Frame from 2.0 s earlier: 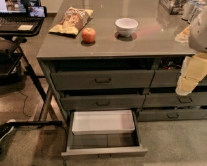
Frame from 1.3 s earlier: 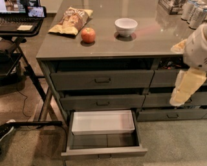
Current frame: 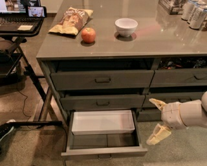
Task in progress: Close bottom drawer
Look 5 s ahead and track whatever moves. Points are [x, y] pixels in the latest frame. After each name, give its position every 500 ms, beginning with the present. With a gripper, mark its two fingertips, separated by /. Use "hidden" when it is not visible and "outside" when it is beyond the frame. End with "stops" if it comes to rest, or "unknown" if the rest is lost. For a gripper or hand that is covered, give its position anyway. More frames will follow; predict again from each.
robot gripper: [148, 143]/[150, 100] [147, 144]/[148, 101] [143, 148]/[141, 106] [135, 155]/[131, 116] [127, 162]/[122, 126] [127, 164]/[121, 129] [125, 164]/[119, 130] [124, 162]/[119, 130] [124, 161]/[119, 130] [123, 161]/[118, 131] [122, 161]/[117, 132]

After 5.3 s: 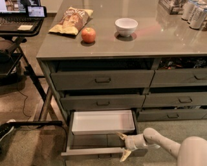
gray drawer with metal handle: [104, 136] [104, 136] [104, 135] [104, 133] [103, 128] [103, 124] [103, 123] [103, 123] stops
white rectangular tray: [103, 122] [103, 122] [103, 122] [103, 120] [103, 115] [103, 111] [103, 110] [103, 110] [103, 110] [103, 110] hidden
robot gripper: [121, 161]/[117, 133] [120, 158]/[116, 134] [119, 156]/[115, 135] [118, 151]/[115, 135] [117, 143]/[115, 135] [116, 135]/[115, 133] [115, 133]/[115, 131] [115, 134]/[115, 132] [116, 136]/[116, 134] [117, 138]/[117, 136] [118, 141]/[117, 133]

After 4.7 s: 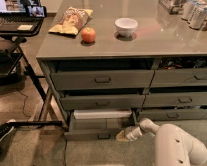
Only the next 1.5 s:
gray drawer with metal handle: [103, 123] [103, 120] [102, 118] [102, 117]
robot gripper: [117, 139]/[117, 137] [118, 142]/[117, 132] [119, 144]/[118, 126] [119, 146]/[118, 122]

